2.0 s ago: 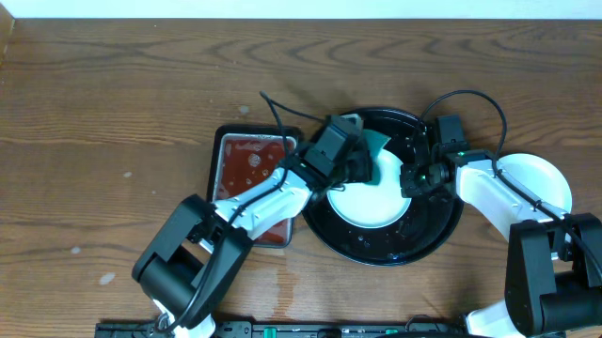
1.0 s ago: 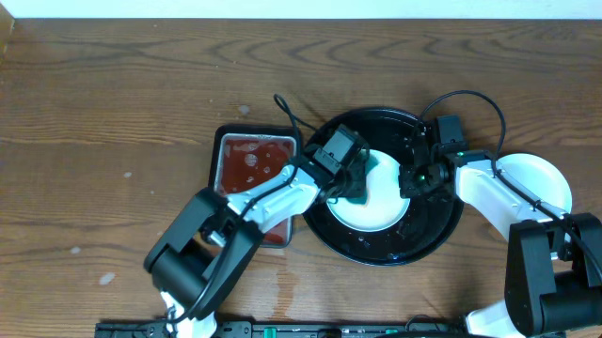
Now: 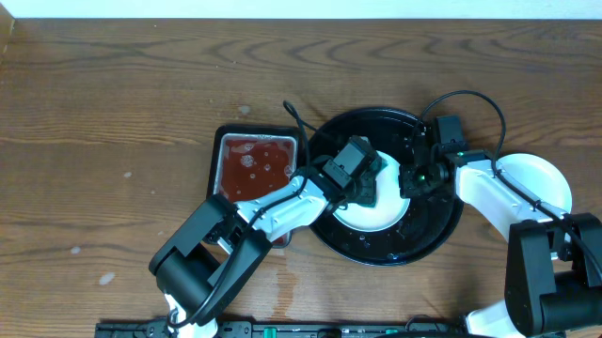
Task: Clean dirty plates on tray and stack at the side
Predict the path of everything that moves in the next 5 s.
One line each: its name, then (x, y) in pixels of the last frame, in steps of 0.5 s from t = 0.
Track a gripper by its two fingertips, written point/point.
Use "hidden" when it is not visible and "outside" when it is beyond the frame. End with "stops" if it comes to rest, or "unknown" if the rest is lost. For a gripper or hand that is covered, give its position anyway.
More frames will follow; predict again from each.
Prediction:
green sponge: (368, 181) (342, 178) (281, 174) (255, 178) stops
pale green plate: (368, 190) (368, 190) (367, 190) (367, 190) (367, 190) (367, 190) (368, 172) (382, 163) (385, 158) (390, 151) (398, 148)
robot's left gripper: (366, 188)/(369, 188) (339, 184)/(342, 184) (274, 167)/(277, 167) (255, 180)/(257, 180) (241, 180)/(273, 180) (230, 193)/(265, 192) (228, 197)/(264, 196) (228, 197)/(264, 197) (229, 194)/(265, 194) stops
robot's right gripper: (407, 185)/(407, 185) (407, 185)/(407, 185) (407, 185)/(407, 185) (407, 185)/(407, 185) (407, 185)/(407, 185) (405, 185)/(405, 185) (405, 166)/(405, 166) (432, 152)/(432, 152) (417, 150)/(417, 150) (414, 143)/(414, 143) (423, 142)/(423, 142)

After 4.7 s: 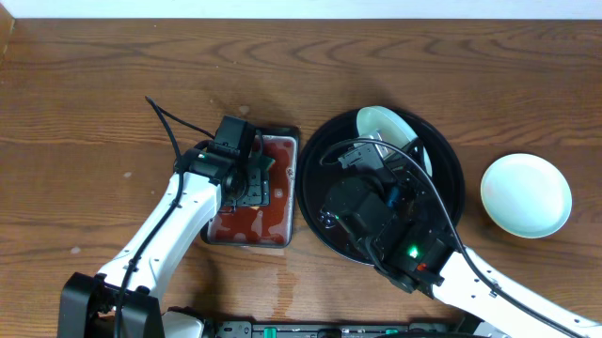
pale green plate: (395, 148) (400, 147) (403, 146) (406, 145) (417, 147) (458, 161) (506, 185) (524, 192) stops
robot's left gripper: (229, 194)/(265, 193) (230, 193)/(265, 192) (230, 193)/(265, 192) (230, 192)/(266, 192) (230, 193)/(266, 192) (230, 194)/(265, 193) (230, 194)/(265, 193) (229, 194)/(265, 193) (229, 194)/(265, 193) (204, 206)/(240, 198) (193, 224)/(230, 216)
robot's right gripper: (418, 142)/(418, 142) (424, 142)/(424, 142) (425, 142)/(425, 142) (425, 141)/(425, 141) (448, 152)/(448, 152) (500, 176)/(500, 176) (545, 215)/(545, 215) (549, 219)/(553, 234) (494, 169)/(515, 192) (421, 177)/(465, 182) (424, 191)/(473, 189)

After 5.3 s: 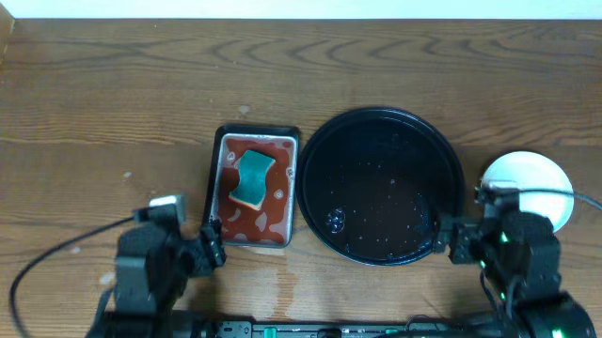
robot's left gripper: (184, 227)/(223, 223) (180, 232)/(220, 229) (180, 232)/(220, 229) (180, 233)/(220, 229) (181, 233)/(220, 230) (181, 233)/(220, 229) (181, 233)/(220, 230) (181, 233)/(220, 230) (180, 233)/(220, 230) (185, 217)/(222, 216) (182, 187)/(222, 190)
robot's right gripper: (434, 209)/(485, 208) (436, 213)/(488, 213) (437, 214)/(489, 213) (451, 206)/(506, 205) (452, 187)/(507, 185) (436, 192)/(488, 188) (433, 196)/(485, 190) stops

